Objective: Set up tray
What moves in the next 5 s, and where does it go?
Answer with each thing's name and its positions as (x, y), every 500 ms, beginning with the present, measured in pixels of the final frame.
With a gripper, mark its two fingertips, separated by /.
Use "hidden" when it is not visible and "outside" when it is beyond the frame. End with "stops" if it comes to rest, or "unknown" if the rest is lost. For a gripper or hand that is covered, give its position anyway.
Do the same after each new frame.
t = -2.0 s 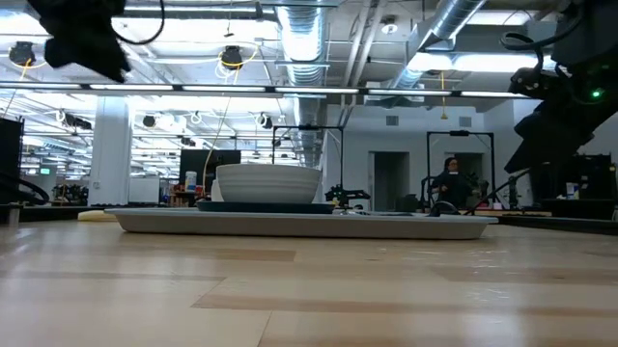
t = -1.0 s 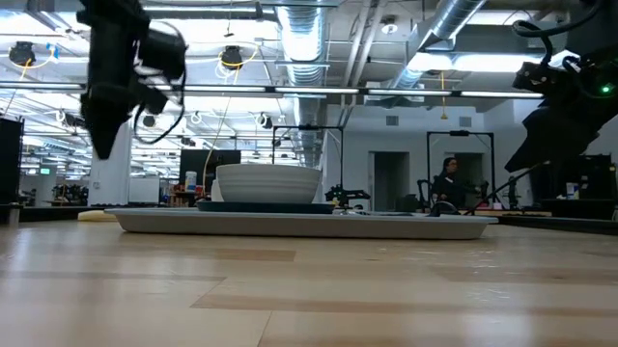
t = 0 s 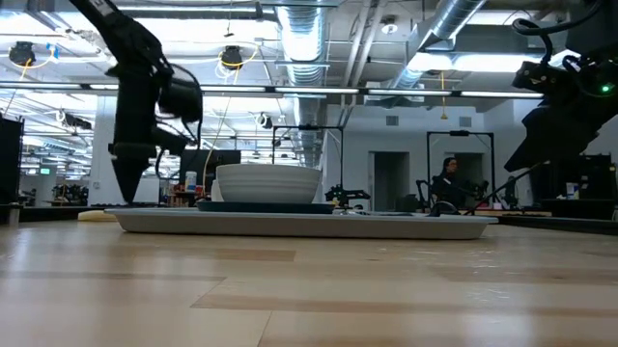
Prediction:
robot's left gripper: (129, 197)/(129, 199) (122, 210)/(123, 213) (125, 204)/(125, 206) (123, 203)/(123, 206) (124, 204)/(125, 207) (115, 211)/(116, 216) (120, 212)/(119, 219) (119, 214)/(117, 222) (119, 215)/(118, 222) (118, 218)/(118, 219) (110, 208)/(111, 210)

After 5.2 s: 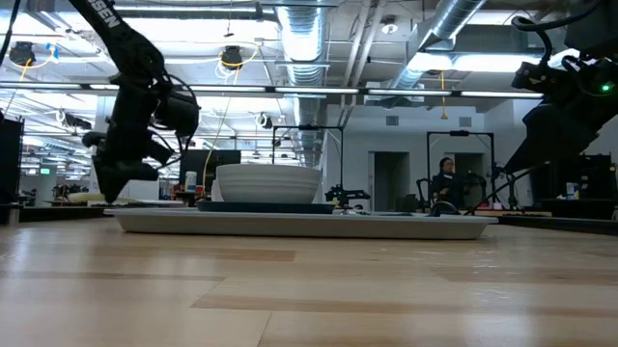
knife with yellow handle: (121, 200) (126, 162) (180, 108) (256, 67) (337, 49) (369, 8) (368, 3) stops
robot's left gripper: (106, 198)/(108, 200) (109, 160)/(111, 163) (163, 110)/(165, 112) (239, 77)/(242, 80) (329, 59)/(332, 59) (376, 1)/outside outside outside outside stops
robot's right gripper: (507, 170)/(510, 167) (506, 170)/(510, 167) (492, 164)/(497, 163) (450, 130)/(455, 134) (421, 86)/(424, 91) (403, 10)/(401, 19) outside outside outside outside outside

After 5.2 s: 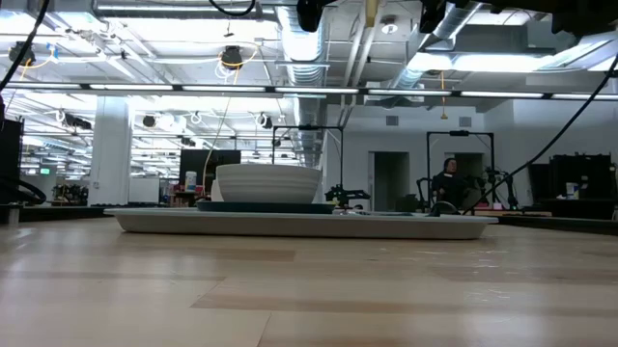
knife with yellow handle: (372, 1) (371, 2) (362, 62) (380, 98) (385, 136) (390, 171) (399, 196) (405, 201) (399, 210) (393, 216) (391, 216)
robot's left gripper: outside (365, 1)/outside (232, 65)/(240, 61) (184, 54)/(186, 52) (146, 51)/(137, 37) (131, 35)/(116, 15) (129, 28)/(109, 7) stops
robot's right gripper: outside outside (358, 62)/(359, 64) (376, 99)/(377, 101) (389, 117)/(391, 119) (383, 177)/(386, 179) (396, 198)/(400, 200) (403, 205)/(406, 206) (393, 221)/(396, 222) (395, 221)/(399, 222) (390, 220)/(406, 225)

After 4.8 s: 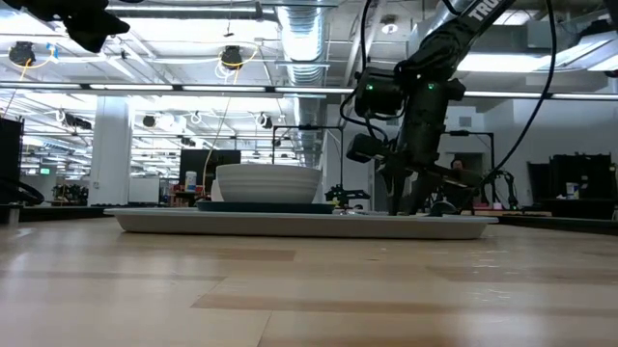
robot's left gripper: (129, 27)/(109, 7) (131, 30)/(113, 11) (161, 49)/(150, 24) (162, 77)/(150, 56) (153, 74)/(138, 52) (151, 72)/(133, 49) stops
robot's right gripper: (393, 221)/(403, 224) (381, 204)/(405, 213) (361, 84)/(377, 104) outside outside/(435, 2) (468, 57)/(455, 78) (467, 43)/(453, 65) (499, 32)/(482, 54) (503, 59)/(488, 77) (502, 67)/(487, 85) (502, 68)/(487, 85)

